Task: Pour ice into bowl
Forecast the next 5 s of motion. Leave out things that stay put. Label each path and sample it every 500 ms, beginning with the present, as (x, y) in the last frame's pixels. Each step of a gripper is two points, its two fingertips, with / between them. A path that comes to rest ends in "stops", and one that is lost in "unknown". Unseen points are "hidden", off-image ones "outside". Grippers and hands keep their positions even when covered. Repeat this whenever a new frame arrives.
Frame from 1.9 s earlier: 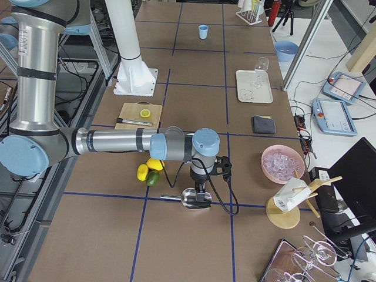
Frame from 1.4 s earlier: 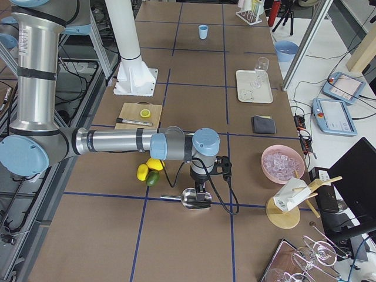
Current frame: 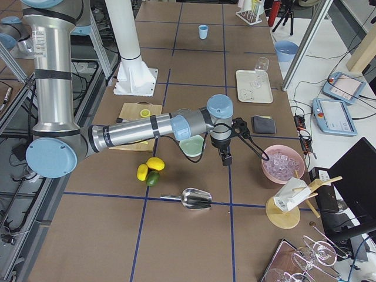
light green bowl: (192, 146) (192, 146) (192, 146) (196, 139) (200, 130) (208, 95) (208, 77) (206, 63) (205, 61) stops
robot's right gripper: (217, 147)/(225, 164) (206, 141)/(212, 156) (200, 144)/(205, 157) (200, 148)/(203, 155) (203, 140)/(203, 140) (209, 104)/(209, 104) (208, 75)/(208, 75) (206, 67)/(206, 68) (204, 66)/(204, 69) (211, 58)/(210, 67) (227, 68)/(230, 78)

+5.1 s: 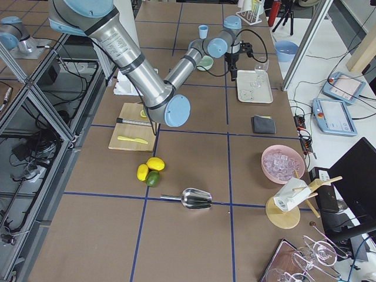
robot's left gripper: outside outside outside outside (219, 11)/(215, 16) (207, 17)/(205, 23) (202, 21)/(201, 27) (199, 24)/(198, 30) (200, 27)/(199, 33) (200, 33)/(200, 38) (204, 30)/(204, 36)
robot's right gripper: (230, 71)/(233, 81) (243, 110)/(253, 123) (231, 154)/(241, 170) (222, 162)/(231, 180) (220, 163)/(228, 181) (219, 164)/(228, 182) stops

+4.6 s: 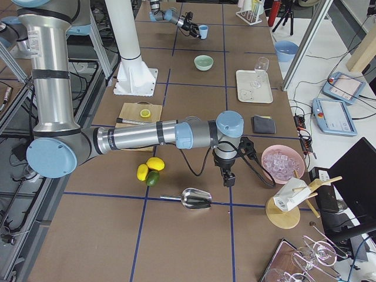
light blue cup: (203, 32) (204, 32) (204, 31) (204, 31) (206, 31) (207, 31) (209, 34) (212, 38) (214, 41) (212, 44) (210, 46)
robot's left gripper: (201, 33)/(201, 39) (204, 29)/(204, 35) (205, 31)/(205, 37) (206, 33)/(206, 38) (206, 34)/(206, 39) (210, 33)/(207, 38) (214, 34)/(211, 41) (217, 40)/(213, 47) (220, 40)/(216, 49) (217, 43)/(214, 50) (216, 45)/(212, 51)

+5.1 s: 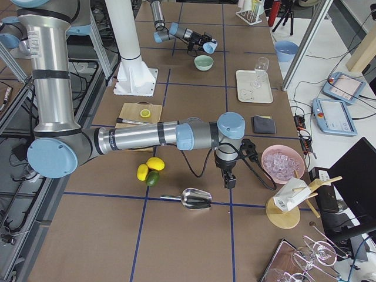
light blue cup: (210, 46) (210, 46) (209, 46) (209, 45) (209, 42) (209, 40) (209, 38) (210, 35) (210, 32) (210, 29) (210, 26)
robot's left gripper: (216, 45)/(212, 51) (215, 45)/(212, 50) (214, 46)/(212, 50) (214, 46)/(212, 49) (214, 43)/(212, 47) (214, 39)/(211, 48) (212, 43)/(208, 51) (212, 42)/(209, 46) (212, 31)/(211, 35) stops

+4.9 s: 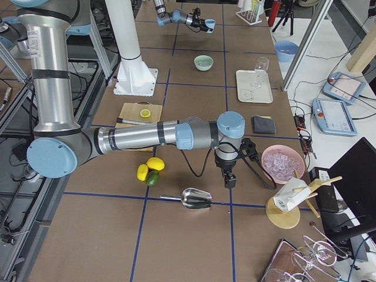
robot's left gripper: (211, 28)/(212, 32) (211, 30)/(212, 34) (210, 29)/(211, 35) (210, 27)/(211, 33) (211, 19)/(212, 25) (219, 10)/(217, 18) outside/(224, 4) outside outside outside outside
robot's right gripper: (219, 167)/(227, 186) (219, 167)/(227, 186) (219, 167)/(227, 186) (219, 167)/(227, 186) (220, 167)/(227, 186) (223, 163)/(231, 182) (230, 154)/(240, 172) (230, 130)/(241, 144) (228, 103)/(238, 116) (221, 75)/(228, 89) (212, 59)/(216, 71)

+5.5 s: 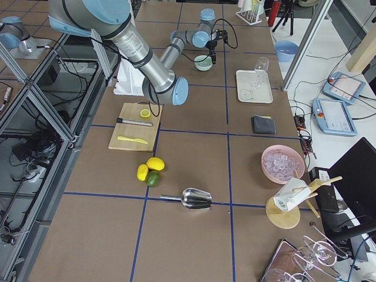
light green bowl: (203, 62) (203, 62) (203, 62) (204, 61) (207, 58) (218, 68) (221, 94) (215, 124) (203, 143) (201, 148) (200, 148)
robot's right gripper: (212, 55)/(214, 64) (208, 61)/(209, 68) (205, 65)/(206, 70) (205, 67)/(205, 68) (208, 61)/(208, 62) (219, 71)/(219, 71) (225, 100)/(225, 101) (214, 138)/(214, 138) (204, 153)/(204, 154) (203, 157)/(203, 158) (204, 152)/(206, 159)

